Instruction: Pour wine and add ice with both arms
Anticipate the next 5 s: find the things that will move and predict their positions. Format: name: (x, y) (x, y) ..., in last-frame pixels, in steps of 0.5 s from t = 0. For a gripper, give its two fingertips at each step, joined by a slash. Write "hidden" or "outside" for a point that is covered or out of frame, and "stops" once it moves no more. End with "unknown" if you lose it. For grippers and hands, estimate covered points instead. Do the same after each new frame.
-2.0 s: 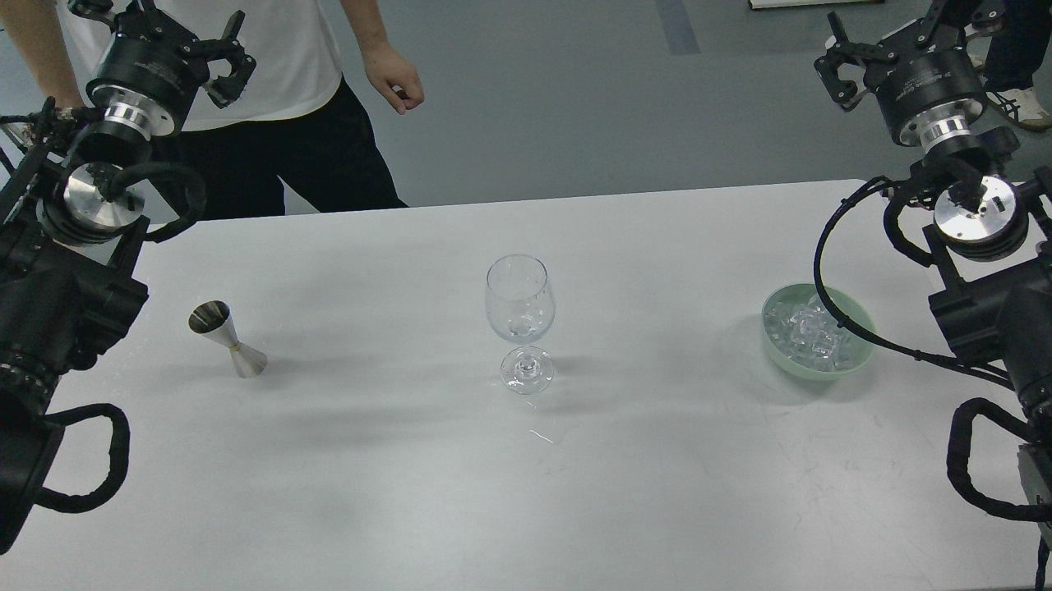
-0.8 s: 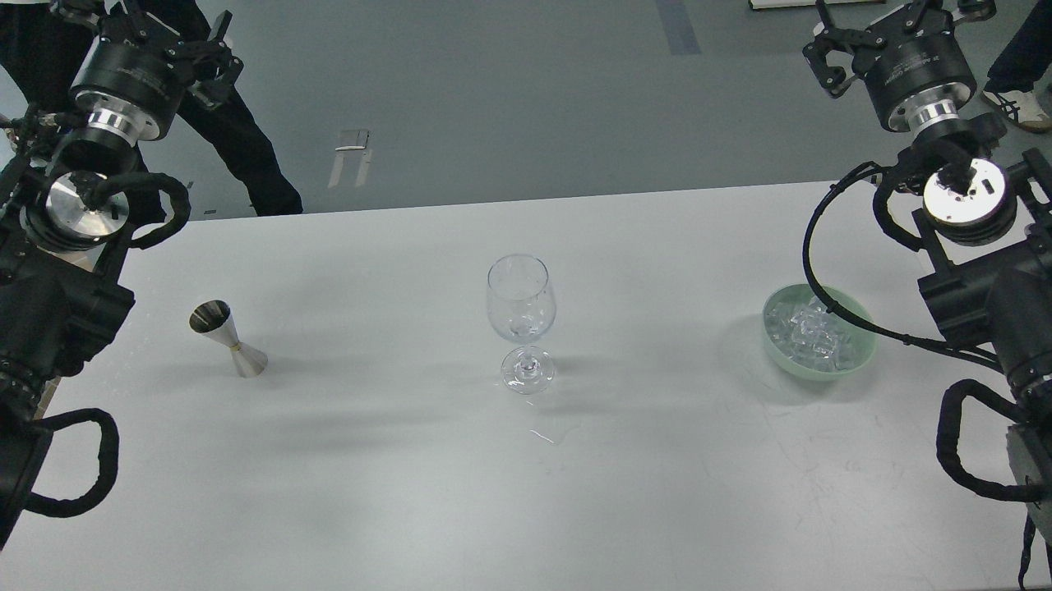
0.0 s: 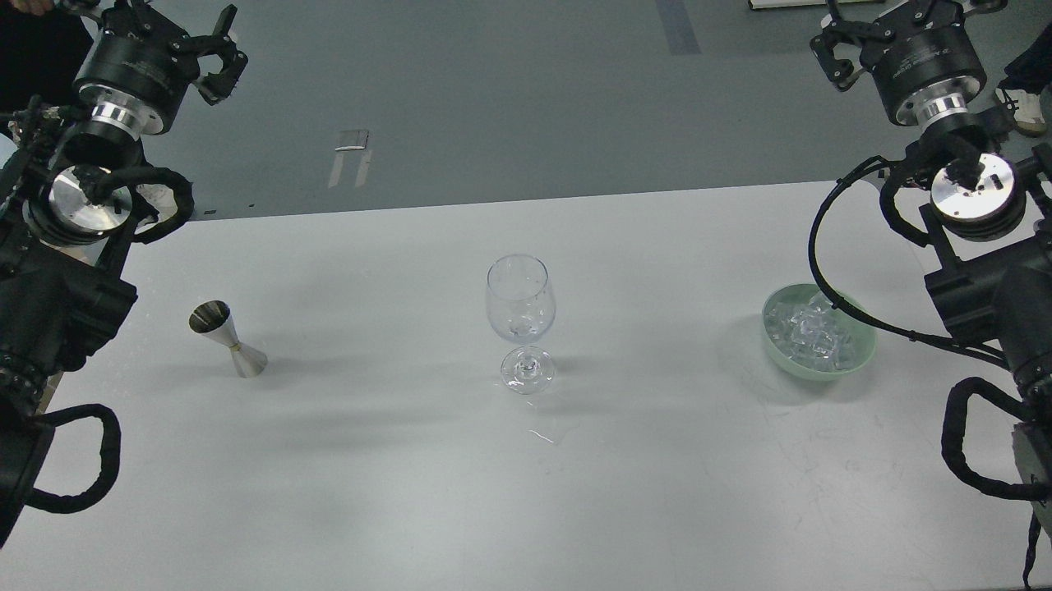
robot's left gripper: outside/(224, 3) outside outside/(211, 64) (120, 38)/(184, 109) (217, 130)/(221, 177) (265, 268)/(237, 288) (264, 341)/(225, 350) (249, 362)/(208, 373) (250, 357)/(211, 371) (256, 357)/(217, 368) (257, 349)/(218, 361)
robot's right gripper: outside outside outside/(831, 10) outside/(837, 29) outside/(850, 33) outside/(861, 35) outside/(861, 34) outside/(869, 29) stops

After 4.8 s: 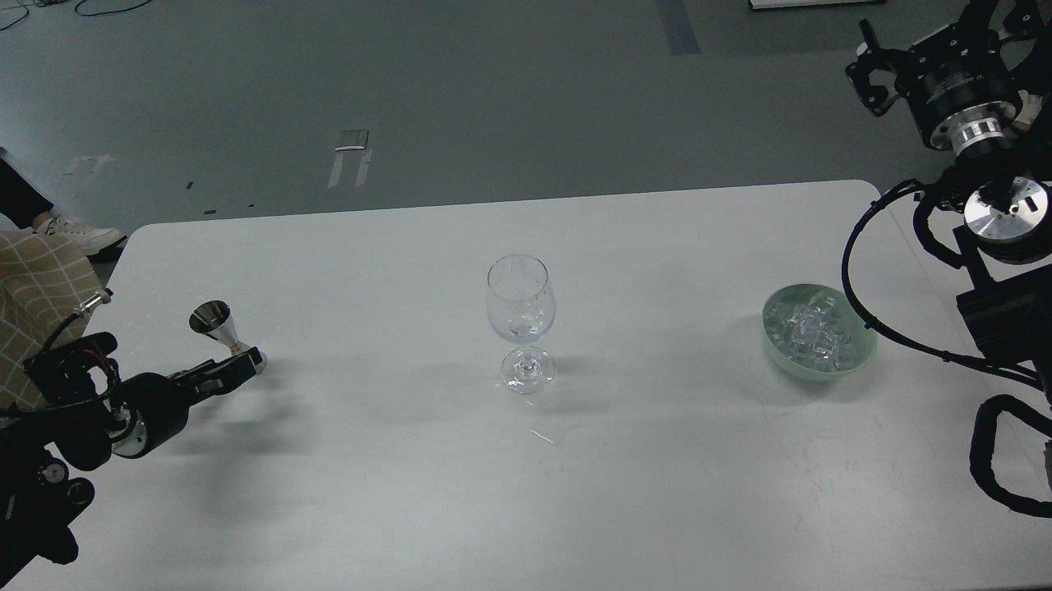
robot's left gripper: (257, 354)/(218, 366) (256, 347)/(217, 359) (266, 342)/(229, 354) (251, 335)/(224, 358) (158, 254)/(162, 308) (72, 258)/(108, 322) (39, 322)/(101, 378) (100, 352)/(158, 391) (147, 354)/(198, 385) (167, 353)/(219, 380) (190, 340)/(241, 363)
robot's right gripper: outside/(870, 22) outside/(869, 21) outside/(870, 23) outside/(870, 23) outside/(869, 28) outside/(877, 24) outside/(876, 31) outside/(867, 45) outside/(876, 51) (968, 5)/(880, 62) (963, 15)/(877, 71)

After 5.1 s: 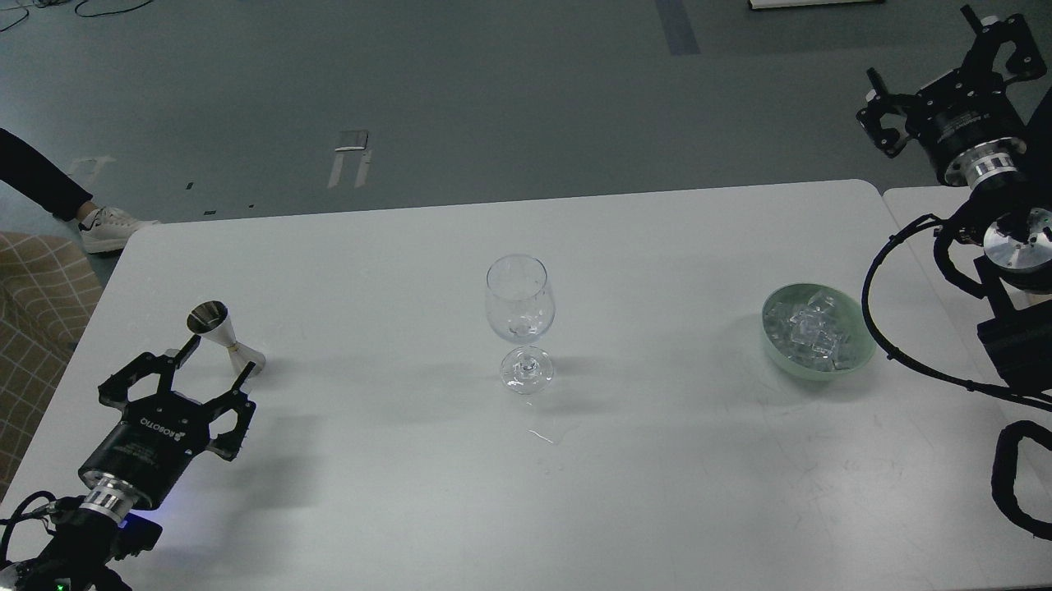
robot's left gripper: (194, 340)/(245, 364) (186, 344)/(240, 364) (177, 348)/(231, 363) (199, 364)/(249, 378) (207, 358)/(252, 373) (194, 334)/(240, 349) (198, 335)/(243, 349) (197, 332)/(243, 345) (210, 325)/(254, 338) stops

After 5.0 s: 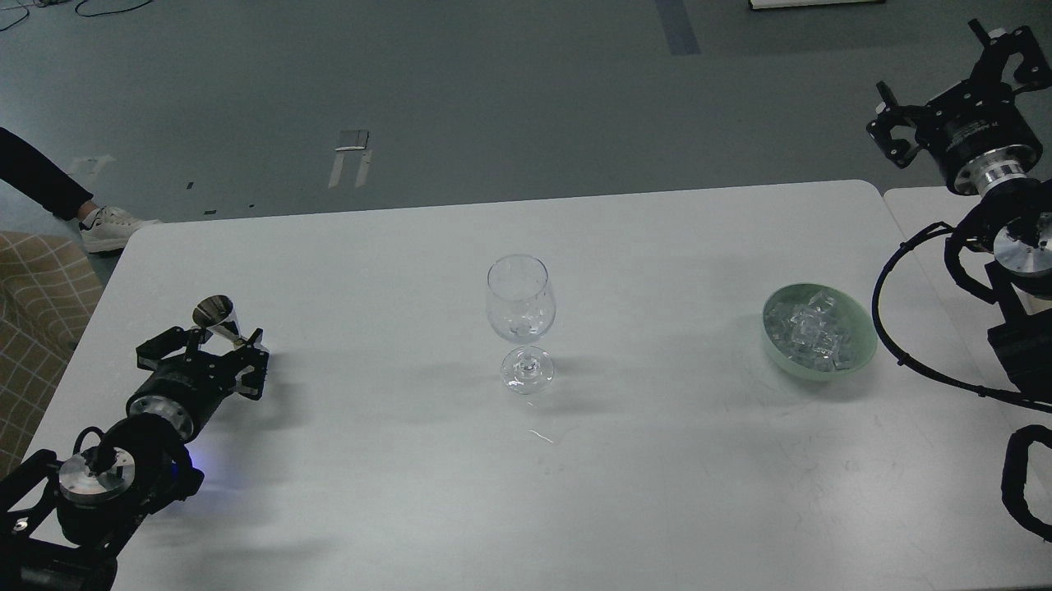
steel jigger: (232, 333) (235, 333) (235, 333) (240, 332) (243, 328) (245, 325) (247, 322) (239, 306) (232, 273) (226, 236) (275, 206)
robot's left gripper: (212, 320)/(257, 332) (221, 315)/(259, 325) (219, 313)/(256, 323) (234, 311)/(263, 319) (234, 309)/(260, 316) (237, 298)/(263, 305) (241, 294)/(262, 300) (233, 280)/(251, 285) (241, 258)/(242, 258) (237, 215)/(237, 216) (285, 192)/(285, 192)
robot's right gripper: (974, 27)/(889, 83) (979, 30)/(894, 86) (980, 31)/(894, 87) (1000, 31)/(913, 88) (1002, 32)/(914, 88) (1002, 33)/(914, 89) (1002, 33)/(914, 89) (1001, 33)/(914, 89) (1002, 32)/(914, 88) (1002, 34)/(914, 90) (1008, 37)/(921, 93)

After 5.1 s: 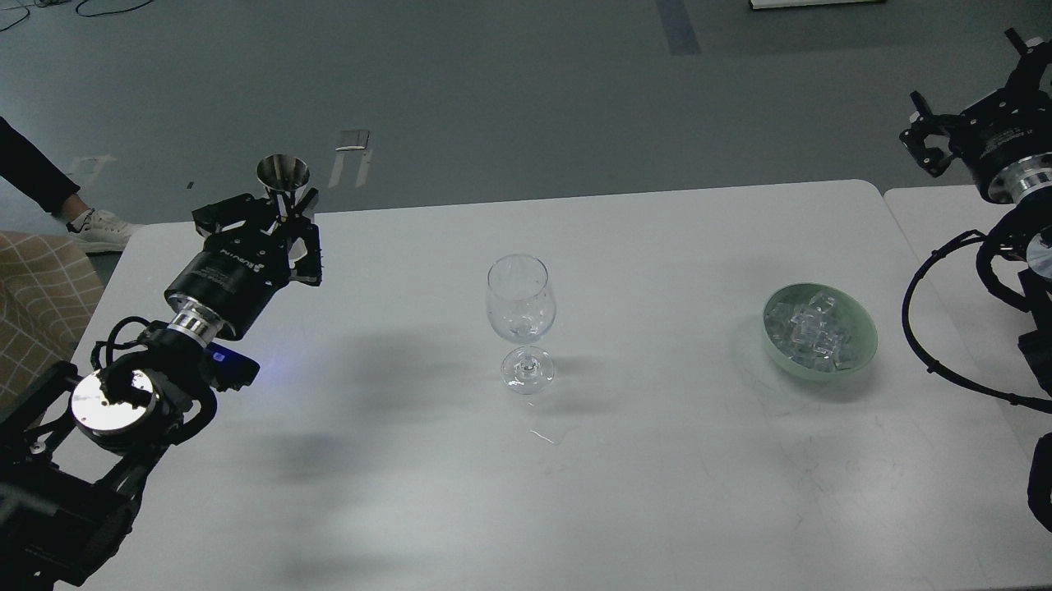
steel jigger: (284, 202) (370, 168) (428, 192) (456, 208) (458, 219) (464, 228) (469, 237) (474, 244) (476, 242) (481, 238) (480, 225)
robot's left gripper: (298, 188)/(298, 188) (394, 159)/(394, 159) (450, 179)/(450, 179) (474, 196)/(474, 196) (474, 204)/(474, 204) (478, 212)/(478, 212) (484, 220)/(484, 220) (486, 227)/(486, 227) (488, 222)/(488, 222) (494, 215)/(494, 215) (494, 203)/(494, 203)

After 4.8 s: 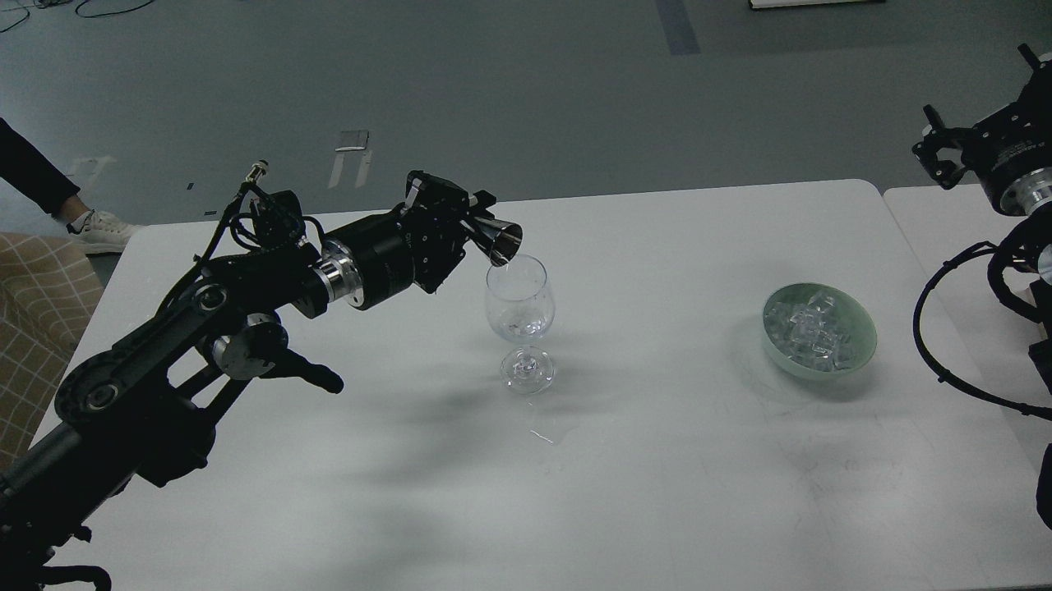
steel jigger: (478, 228) (481, 219) (478, 212) (480, 208) (482, 204) (483, 199) (477, 183) (399, 130) (282, 131) (221, 181) (222, 246)
robot's left gripper: (489, 203)/(489, 203) (498, 198)/(498, 198) (491, 189)/(491, 189) (500, 186)/(500, 186) (501, 185)/(501, 185) (509, 183)/(509, 183) (502, 163)/(502, 163) (430, 95)/(430, 95) (262, 99)/(262, 99) (223, 170)/(223, 170) (237, 249)/(237, 249)
robot's right gripper: (1021, 53)/(934, 107) (1023, 49)/(934, 104) (1023, 47)/(934, 102) (1024, 46)/(936, 101) (1027, 43)/(938, 98) (1028, 43)/(939, 98) (1028, 41)/(938, 96) (1025, 46)/(937, 101) (1038, 48)/(949, 104) (1032, 63)/(946, 119) (1008, 71)/(930, 129)

